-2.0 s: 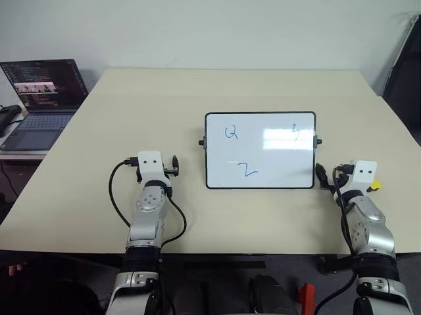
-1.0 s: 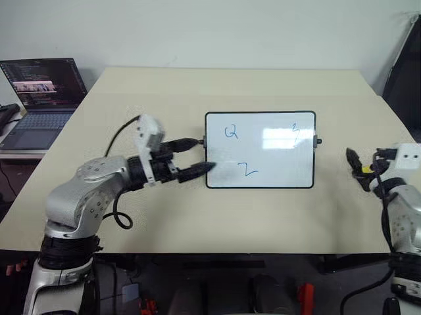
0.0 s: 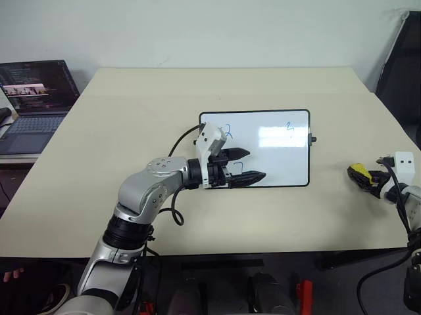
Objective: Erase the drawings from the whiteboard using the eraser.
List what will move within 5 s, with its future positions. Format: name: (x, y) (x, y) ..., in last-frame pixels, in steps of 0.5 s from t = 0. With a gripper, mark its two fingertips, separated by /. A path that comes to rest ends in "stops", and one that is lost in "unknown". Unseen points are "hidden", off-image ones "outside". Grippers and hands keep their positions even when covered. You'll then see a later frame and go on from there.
yellow whiteboard eraser: (364, 174) (324, 145) (274, 110) (241, 127) (231, 128) (230, 128) (233, 129) (238, 129) (239, 135) (239, 141) (260, 140)
left gripper: (251, 153)/(266, 175) (220, 156)/(238, 175) (184, 159)/(202, 177) (181, 163)/(201, 180) (178, 162)/(199, 178) (179, 160)/(199, 177) (183, 158)/(203, 175) (185, 158)/(205, 176) (187, 157)/(206, 174) (188, 155)/(207, 173) (184, 150)/(202, 170)
right gripper: (348, 169)/(364, 170) (311, 143)/(324, 140) (262, 112)/(274, 104) (231, 128)/(241, 119) (224, 132)/(233, 121) (223, 132)/(232, 121) (226, 133)/(235, 123) (231, 132)/(240, 123) (231, 138)/(240, 129) (230, 144)/(239, 135) (248, 144)/(259, 133)

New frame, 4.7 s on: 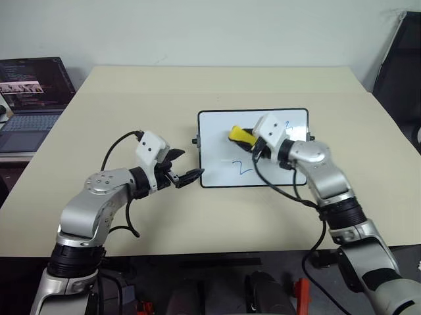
yellow whiteboard eraser: (243, 136) (272, 143) (301, 149) (287, 144) (260, 149) (250, 158) (246, 165) (250, 173) (261, 176) (249, 172) (237, 169)
left gripper: (185, 152)/(205, 170) (183, 150)/(201, 170) (180, 147)/(197, 171) (183, 151)/(199, 174) (185, 157)/(201, 180) (185, 158)/(200, 181) (186, 158)/(201, 181) (187, 157)/(203, 180) stops
right gripper: (232, 140)/(242, 129) (259, 147)/(270, 136) (285, 154)/(298, 142) (272, 147)/(285, 137) (248, 150)/(259, 141) (242, 162)/(251, 151) (239, 170)/(247, 158) (242, 177)/(249, 166) (254, 181)/(261, 169) (242, 177)/(249, 165) (231, 173)/(236, 161)

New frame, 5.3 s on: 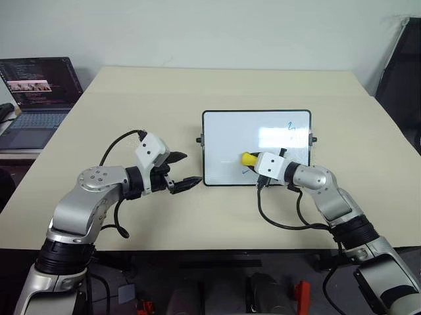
yellow whiteboard eraser: (253, 160) (252, 177) (259, 159) (292, 133) (347, 140) (346, 138) (345, 138) (341, 137) (336, 134) (314, 117) (295, 119)
left gripper: (187, 155)/(203, 178) (189, 154)/(204, 177) (191, 156)/(205, 178) (190, 148)/(205, 172) (183, 138)/(198, 163) (184, 136)/(199, 162) (185, 136)/(200, 162) (187, 134)/(203, 159) (188, 126)/(203, 152) (189, 127)/(205, 154) (189, 129)/(205, 156)
right gripper: (247, 165)/(253, 154) (246, 182)/(251, 171) (253, 163)/(259, 152) (279, 136)/(291, 125) (329, 143)/(344, 133) (328, 141)/(343, 130) (328, 141)/(343, 130) (324, 140)/(339, 129) (319, 137)/(334, 127) (305, 121)/(316, 111) (288, 125)/(299, 115)

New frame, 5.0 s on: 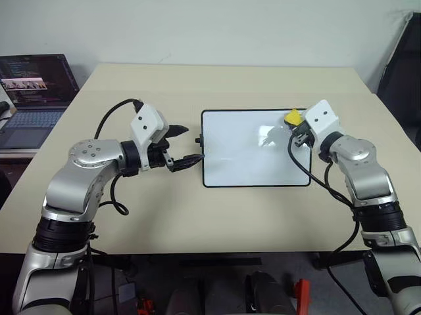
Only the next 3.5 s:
yellow whiteboard eraser: (295, 119) (294, 121) (303, 154) (355, 96) (355, 126) (355, 156) (355, 174) hidden
left gripper: (189, 129)/(205, 156) (193, 132)/(209, 158) (197, 135)/(212, 160) (199, 132)/(214, 159) (209, 139)/(223, 166) (219, 146)/(231, 173) (215, 148)/(230, 172) (169, 142)/(198, 149)
right gripper: (288, 125)/(299, 115) (288, 126)/(299, 117) (297, 158)/(309, 149) (339, 95)/(360, 91) (338, 123)/(358, 120) (338, 151)/(357, 149) (335, 165)/(358, 164) (320, 159)/(354, 155)

